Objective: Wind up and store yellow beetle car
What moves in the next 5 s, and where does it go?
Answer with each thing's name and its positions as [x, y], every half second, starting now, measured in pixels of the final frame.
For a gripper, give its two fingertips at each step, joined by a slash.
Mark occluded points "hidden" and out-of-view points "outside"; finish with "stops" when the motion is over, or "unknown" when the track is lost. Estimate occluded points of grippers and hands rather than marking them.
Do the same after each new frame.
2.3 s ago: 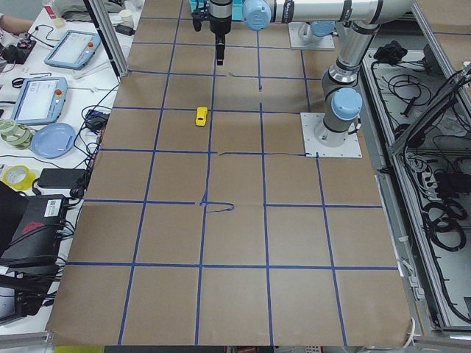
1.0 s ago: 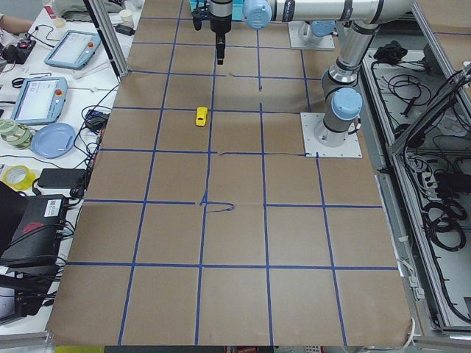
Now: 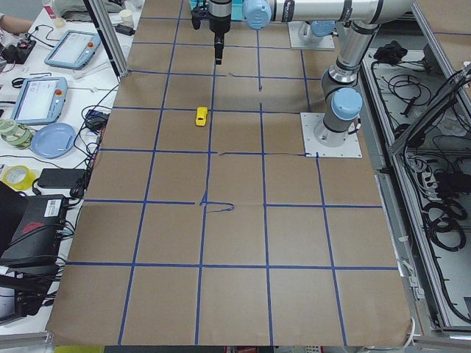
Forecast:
robot's left gripper: [219, 64]/[219, 50] [219, 64]/[219, 49] [219, 64]/[219, 49] [219, 64]/[219, 49] [218, 64]/[219, 49] [214, 67]/[217, 53] [203, 73]/[209, 59] [196, 83]/[208, 71] [190, 91]/[208, 85] [190, 99]/[208, 97] [192, 107]/[209, 107]

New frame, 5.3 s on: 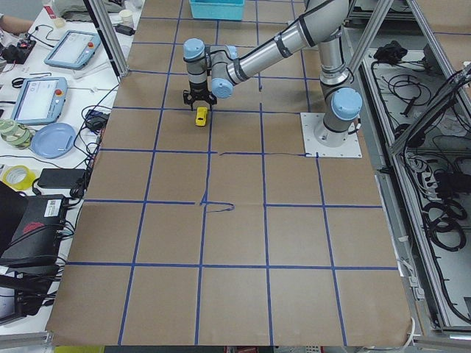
yellow beetle toy car: [202, 116] [202, 116] [202, 117] [200, 120] [199, 125] [198, 137] [198, 145] [199, 147] hidden [204, 35] hidden
robot's left gripper: [194, 111]/[211, 111] [193, 112]/[209, 113] [195, 114]/[209, 114] [197, 116]/[205, 116] [196, 124]/[204, 123] [194, 136]/[203, 136] [195, 148]/[204, 148] [190, 147]/[206, 147] [187, 138]/[204, 138] [189, 116]/[206, 115] [193, 101]/[208, 95]

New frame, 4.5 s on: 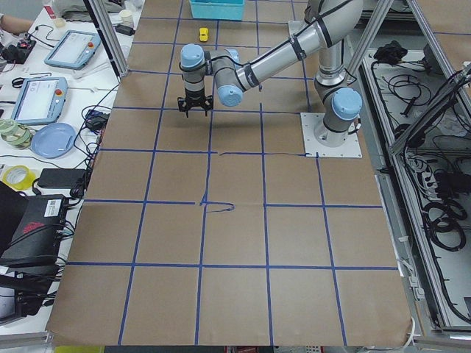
robot's left gripper: [189, 116]/[206, 115] [193, 101]/[208, 95] [198, 82]/[212, 73] [205, 70]/[214, 59] [212, 66]/[216, 53] [213, 66]/[214, 52] stops
robot's right gripper: outside outside outside outside outside [209, 10]/[200, 2] [211, 25]/[200, 18] [210, 22]/[196, 19] [209, 23]/[195, 21] [205, 23]/[199, 22] [203, 11]/[196, 9]

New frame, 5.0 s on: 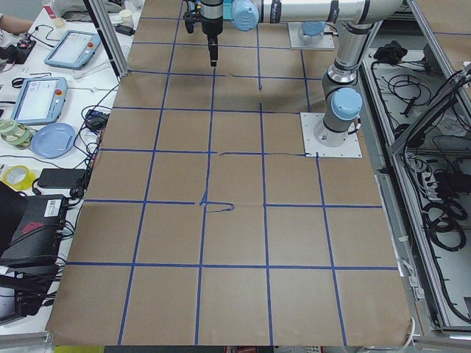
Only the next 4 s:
robot's right gripper: [203, 8]/[196, 7] outside outside outside [225, 3]/[218, 2] outside outside outside outside

